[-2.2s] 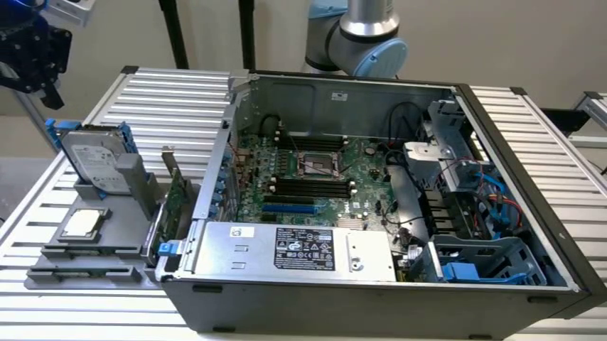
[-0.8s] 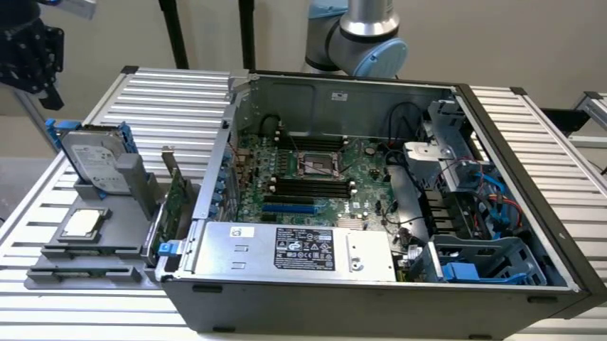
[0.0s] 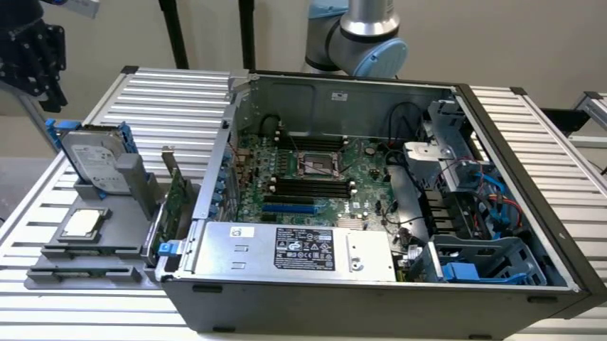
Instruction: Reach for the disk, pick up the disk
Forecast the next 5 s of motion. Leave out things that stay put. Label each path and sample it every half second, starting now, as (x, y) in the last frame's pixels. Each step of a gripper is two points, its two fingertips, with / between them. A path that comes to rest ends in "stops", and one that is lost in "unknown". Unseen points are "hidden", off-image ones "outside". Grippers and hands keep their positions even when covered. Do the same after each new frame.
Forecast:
gripper: (64, 111)/(62, 115) (68, 107)/(59, 119) (73, 107)/(58, 127) (76, 111)/(62, 131) (78, 116)/(65, 136) (82, 120)/(69, 139) (84, 123)/(72, 143) (85, 128)/(74, 147) (87, 132)/(76, 152) stops

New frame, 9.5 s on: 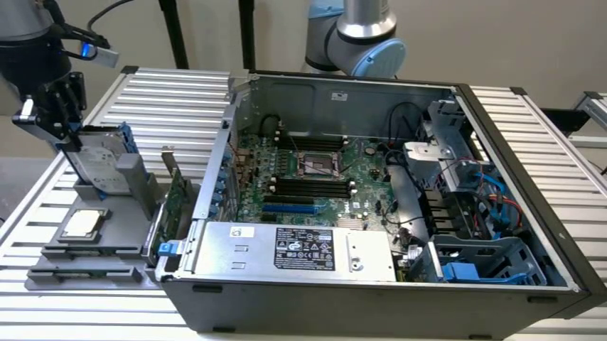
hard disk in blue caddy: (101, 160) (101, 160) (101, 160) (101, 158) (99, 154) (96, 148) (92, 138) (87, 128) (83, 116) (82, 104) (89, 92)
gripper: (86, 144)/(81, 154) (86, 144)/(81, 154) (86, 144)/(81, 154) (86, 143)/(80, 152) (83, 137)/(77, 147) (78, 130)/(72, 140) (73, 121)/(67, 131) (67, 110)/(60, 120) (62, 99)/(55, 108) (60, 85)/(53, 95) (68, 72)/(61, 81)

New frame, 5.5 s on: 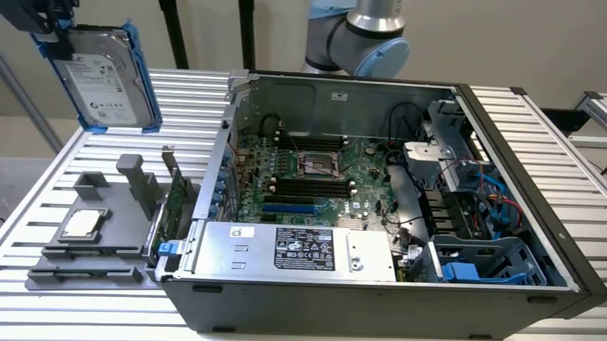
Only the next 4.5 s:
hard disk in blue caddy: (100, 79) (109, 67) (121, 56) (138, 45) (153, 43) (167, 43) (180, 47) (193, 51) (206, 55) (219, 60)
gripper: (77, 57)/(70, 67) (88, 43)/(81, 53) (99, 29)/(93, 39) (112, 18)/(106, 27) (127, 13)/(122, 22) (142, 15)/(137, 25) (147, 21)/(142, 32) (155, 28)/(151, 38) (173, 33)/(169, 44) (194, 35)/(191, 46)

